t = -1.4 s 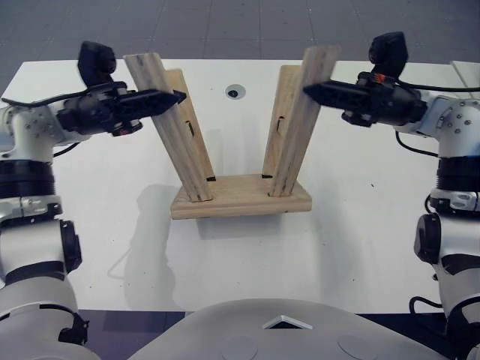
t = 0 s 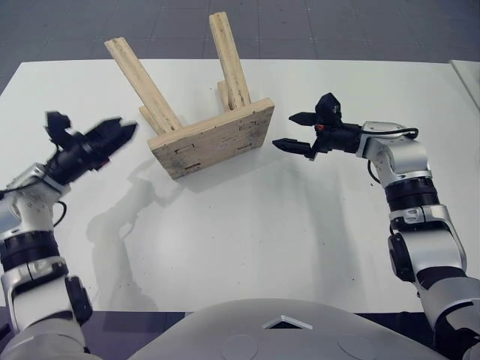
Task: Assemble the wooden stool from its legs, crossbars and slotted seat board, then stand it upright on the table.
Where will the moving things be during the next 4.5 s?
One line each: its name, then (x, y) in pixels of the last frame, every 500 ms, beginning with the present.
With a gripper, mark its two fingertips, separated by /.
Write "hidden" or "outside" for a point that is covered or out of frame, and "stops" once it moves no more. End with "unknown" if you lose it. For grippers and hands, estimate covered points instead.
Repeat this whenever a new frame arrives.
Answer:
wooden stool: (199, 110) (205, 112) (210, 115) (219, 119) (241, 128) (245, 126) (250, 96) (256, 75) (260, 57) (257, 56)
left gripper: (137, 124)/(122, 119) (160, 141)/(147, 132) (183, 158)/(171, 145) (203, 172)/(193, 156) (211, 175)/(205, 157) (209, 168)/(205, 158) (197, 85)/(193, 90) (200, 39)/(201, 47) (187, 1)/(191, 11) (123, 0)/(126, 4)
right gripper: (272, 142)/(289, 118) (274, 147)/(289, 121) (277, 152)/(289, 124) (280, 161)/(290, 131) (287, 183)/(293, 151) (283, 169)/(289, 158) (312, 81)/(314, 87) (312, 38)/(311, 47) (319, 4)/(317, 22) (346, 10)/(351, 46)

